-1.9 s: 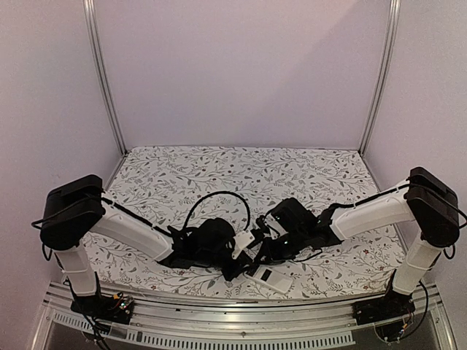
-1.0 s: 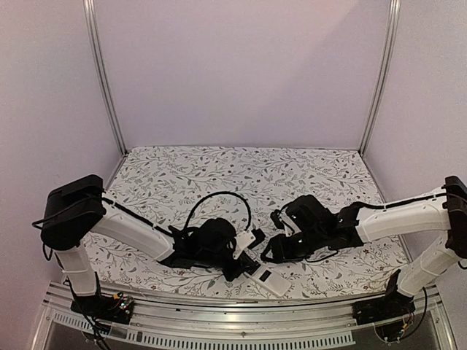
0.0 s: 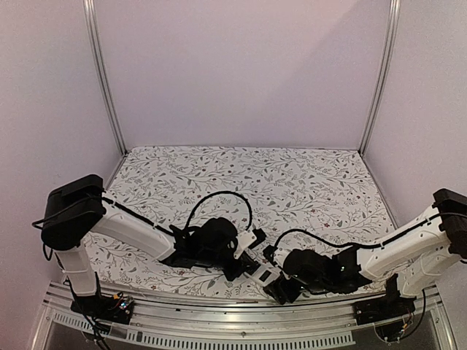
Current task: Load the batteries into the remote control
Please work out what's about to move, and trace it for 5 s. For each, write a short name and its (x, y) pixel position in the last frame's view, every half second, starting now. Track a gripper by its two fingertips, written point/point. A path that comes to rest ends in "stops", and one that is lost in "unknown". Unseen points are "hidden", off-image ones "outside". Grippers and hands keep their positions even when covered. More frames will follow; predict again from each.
robot's left gripper: (253, 264)/(255, 267) (253, 264)/(255, 267) (253, 263)/(255, 265) (253, 264)/(253, 264) (253, 264)/(253, 264) (252, 265)/(252, 265) (241, 262)/(242, 264) (221, 270)/(225, 276) (228, 271)/(231, 277) (235, 274)/(237, 279) (236, 275)/(238, 279)
robot's right gripper: (264, 290)/(280, 275) (265, 291)/(276, 278) (263, 290)/(274, 277) (263, 288)/(274, 275) (263, 288)/(274, 275) (263, 288)/(275, 275) (262, 287)/(274, 274) (253, 278)/(268, 262) (251, 248)/(261, 246) (253, 261)/(260, 260) (251, 258)/(257, 257)

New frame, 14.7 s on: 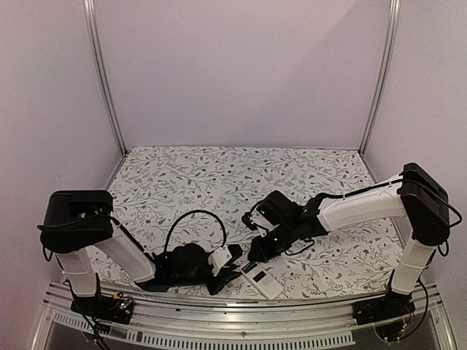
robot's right gripper: (249, 258)/(253, 257) (250, 260)/(252, 259) (250, 261)/(252, 260) (250, 262)/(252, 261) (251, 263)/(253, 262) (253, 264)/(254, 263) (255, 268)/(257, 268) (257, 258)/(261, 257) (258, 258)/(262, 257) (255, 260)/(259, 259) (255, 262)/(257, 261)

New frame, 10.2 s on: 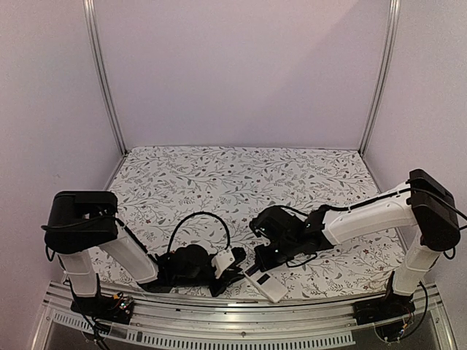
white remote control: (266, 283) (265, 283) (265, 284) (265, 284) (266, 282) (266, 280) (260, 240) (260, 239) (262, 244) (263, 249) (260, 251)
purple battery: (252, 271) (253, 270) (253, 270) (253, 270) (254, 268) (255, 265) (255, 222) (256, 222) (257, 228) (259, 234) (261, 236)
robot's left gripper: (241, 270)/(243, 275) (241, 270)/(243, 275) (240, 268)/(242, 273) (232, 253)/(244, 271) (192, 212)/(218, 227) (173, 207)/(200, 218) (166, 206)/(191, 214) (165, 207)/(190, 216) (162, 206)/(187, 214) (173, 219)/(196, 228) (175, 217)/(199, 227)
robot's right gripper: (256, 266)/(256, 266) (250, 273)/(250, 273) (253, 260)/(261, 257) (257, 279)/(280, 269) (259, 294)/(282, 280) (261, 287)/(275, 279) (249, 242)/(264, 240) (259, 254)/(275, 252) (249, 254)/(275, 251) (275, 233)/(282, 232) (267, 257)/(269, 257)

